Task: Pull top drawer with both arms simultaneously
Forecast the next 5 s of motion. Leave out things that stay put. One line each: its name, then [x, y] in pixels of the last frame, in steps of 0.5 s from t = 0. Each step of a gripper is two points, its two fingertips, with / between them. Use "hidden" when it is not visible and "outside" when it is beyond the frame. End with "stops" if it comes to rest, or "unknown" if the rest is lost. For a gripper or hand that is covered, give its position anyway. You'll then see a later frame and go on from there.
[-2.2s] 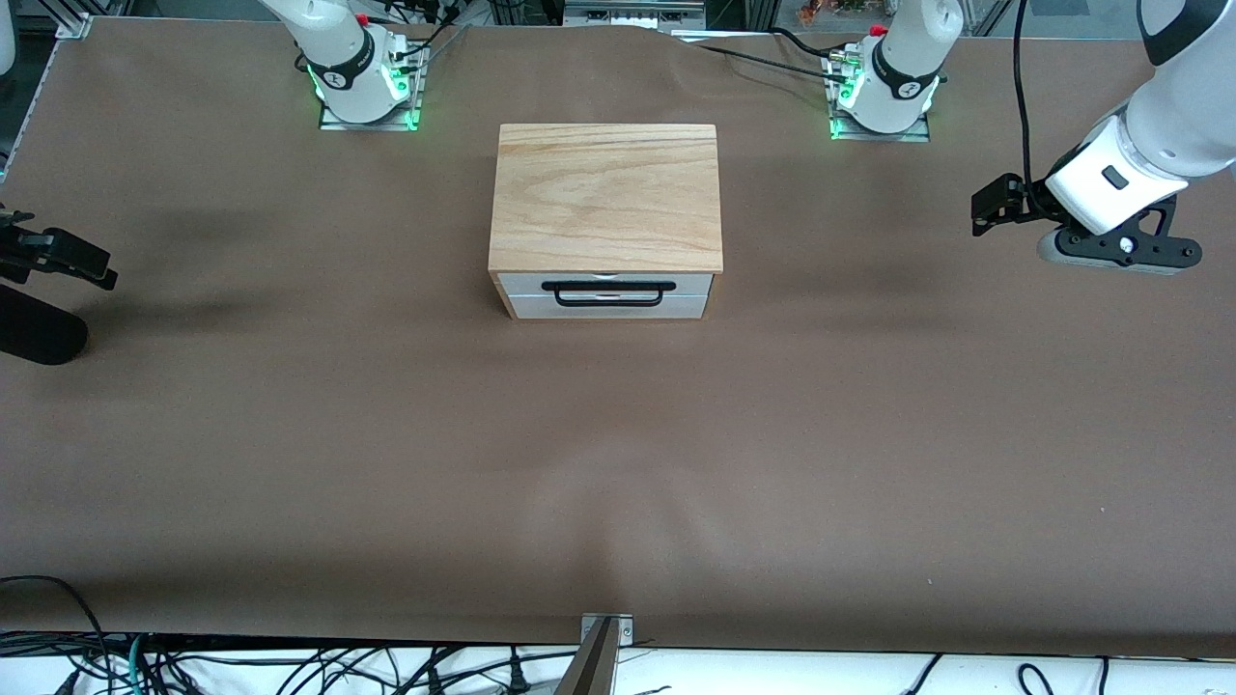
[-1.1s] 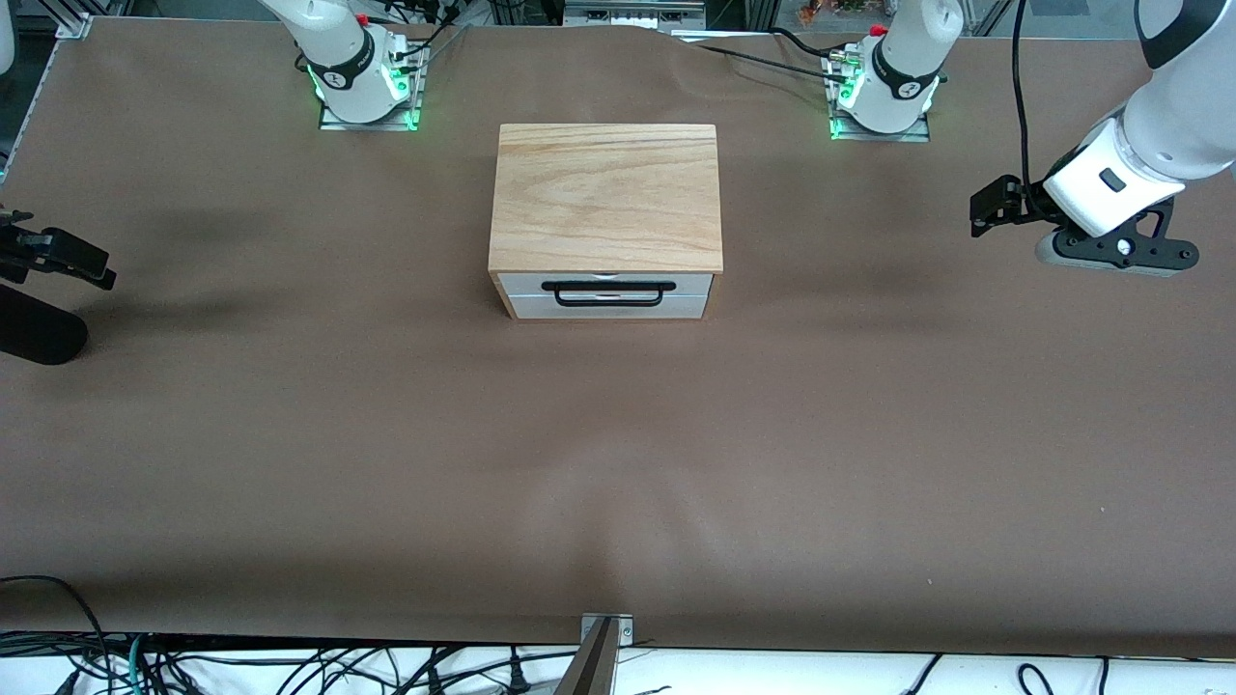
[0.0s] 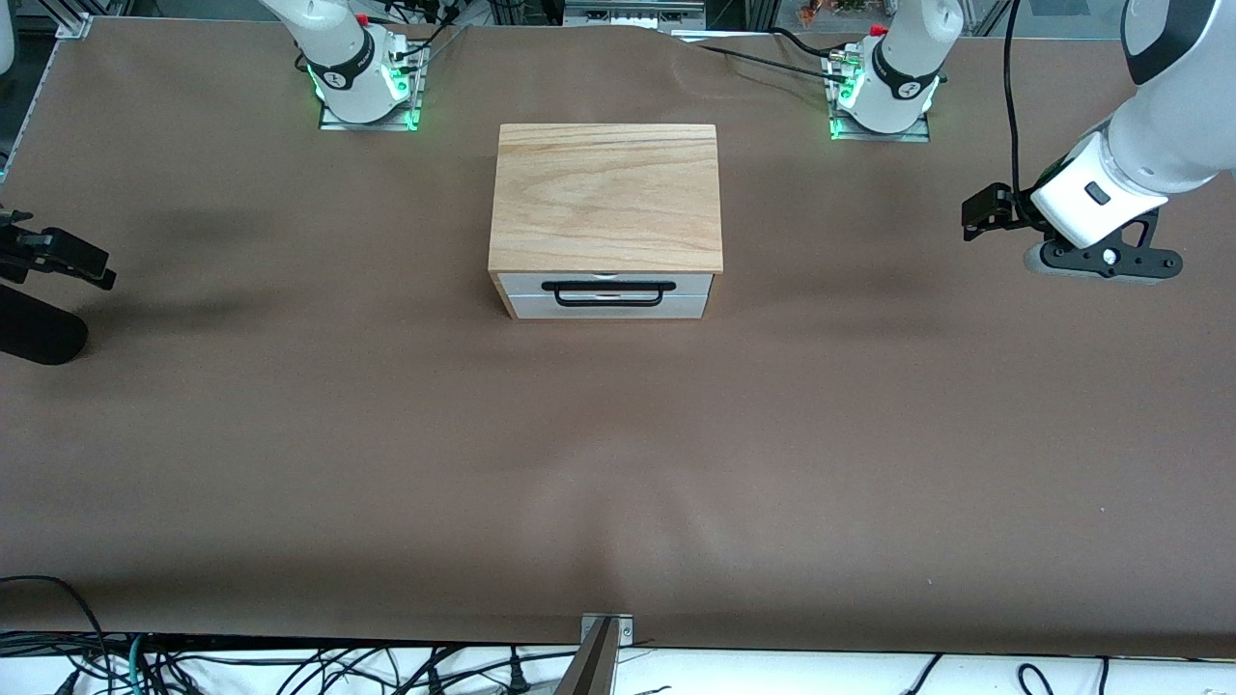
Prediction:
robot's left gripper: [969, 232]/[1043, 239] [973, 233]/[1047, 240] [968, 244]/[1040, 251] [917, 292]/[979, 296] [850, 316]/[903, 320] [776, 311]/[819, 319] [722, 304]/[749, 317] [692, 295]/[705, 313] [676, 301]/[679, 322] [644, 296]/[645, 313] [645, 293]/[645, 310]
robot's right gripper: [30, 274]/[108, 281] [30, 274]/[108, 281] [58, 284]/[130, 290] [181, 312]/[235, 313] [297, 335]/[328, 335] [378, 348]/[391, 337] [447, 350]/[451, 334] [505, 346]/[504, 325] [539, 332]/[538, 310] [561, 317]/[562, 293] [575, 310]/[575, 284]

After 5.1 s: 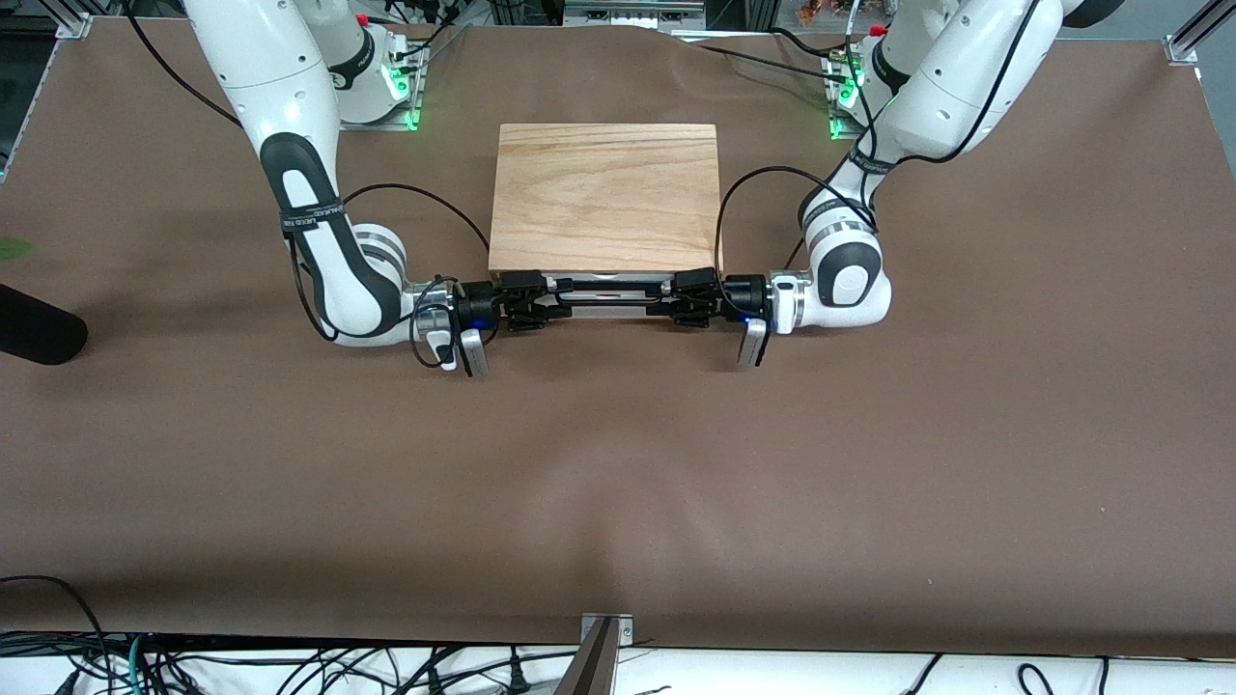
robot's right gripper: [576, 309]/[576, 285] [576, 309]/[577, 291] [577, 308]/[578, 291] [580, 304]/[579, 287] [581, 300]/[581, 284] [582, 295]/[582, 287] [582, 295]/[582, 288] [582, 296]/[581, 289] [582, 297]/[581, 290] [560, 318]/[559, 312] [565, 317]/[564, 311]

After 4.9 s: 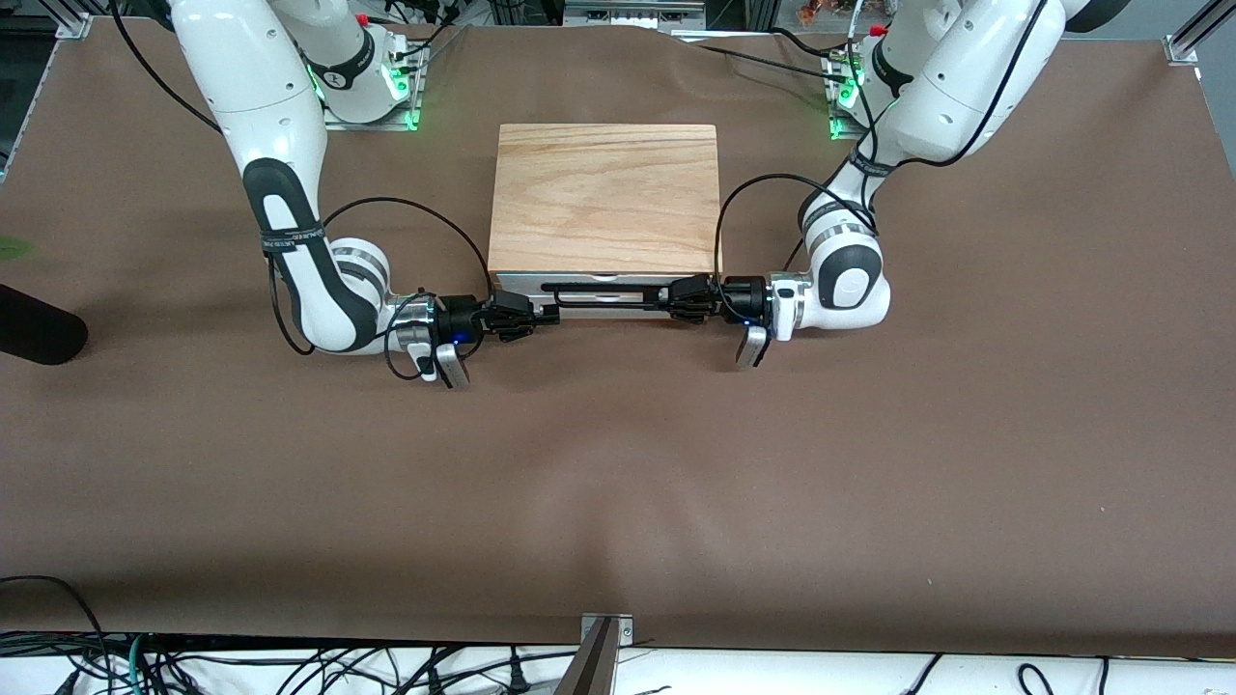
wooden drawer with white front and black handle: [606, 220] [606, 220] [606, 220] [606, 221] [606, 222] [606, 224] [604, 233] [603, 253] [603, 277] [603, 292] [604, 308]
robot's left gripper: [642, 298]/[642, 303] [642, 299]/[642, 303] [642, 299]/[642, 303] [641, 300]/[641, 304] [641, 300]/[641, 305] [641, 302]/[641, 306] [640, 311]/[640, 315] [639, 336]/[639, 339] [638, 362]/[638, 363] [641, 388]/[641, 389] [641, 394]/[641, 395]
robot's right gripper: [564, 317]/[564, 311] [566, 318]/[565, 311] [568, 319]/[567, 311] [582, 309]/[580, 295] [583, 304]/[583, 299] [583, 306]/[583, 301] [582, 315]/[581, 310] [580, 340]/[579, 335] [578, 365]/[578, 361] [579, 393]/[579, 389] [579, 400]/[580, 396]

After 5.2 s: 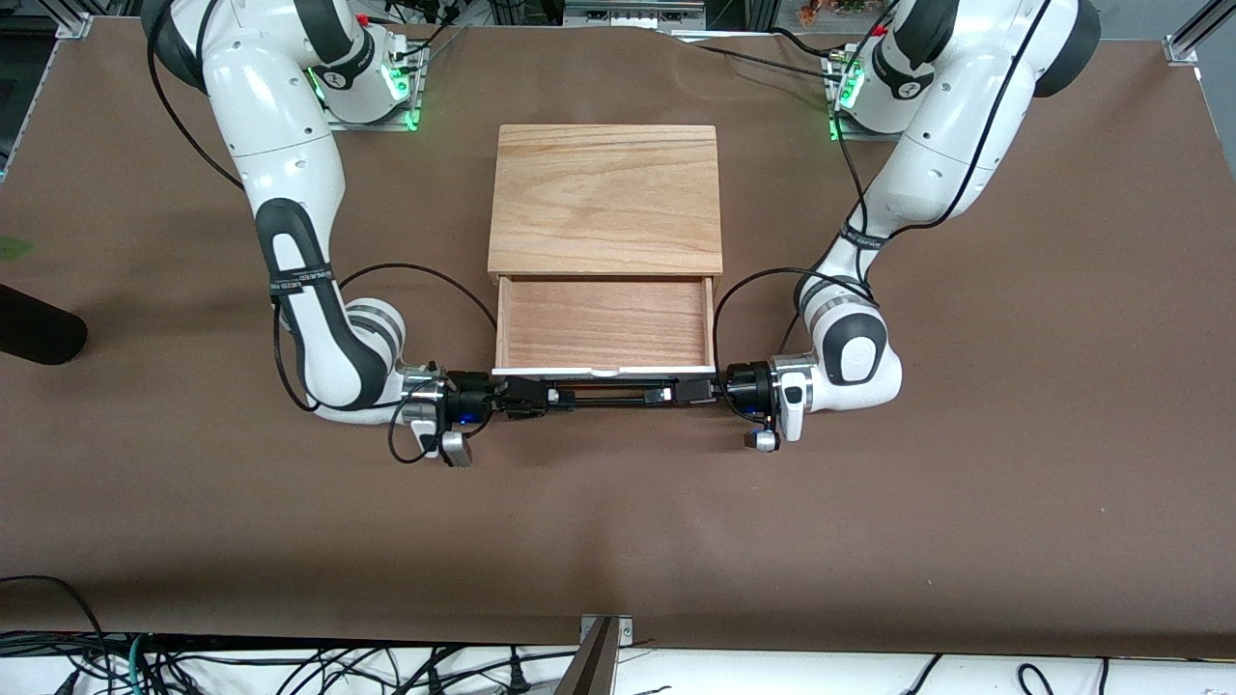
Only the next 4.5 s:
robot's left gripper: [643, 396]/[643, 397] [664, 405]/[666, 405] [709, 410]/[720, 409] [762, 393]/[787, 402] [859, 309]/[907, 331] [950, 240]/[1014, 262] [1002, 225]/[1080, 238] [1000, 229]/[1077, 240] [995, 230]/[1072, 241] [986, 228]/[1063, 241]
robot's right gripper: [577, 405]/[578, 401] [548, 427]/[546, 412] [510, 433]/[515, 414] [431, 437]/[453, 413] [343, 437]/[380, 416] [265, 429]/[315, 425] [188, 420]/[250, 420] outside/[75, 339] [29, 275]/[108, 275] [49, 283]/[125, 283]

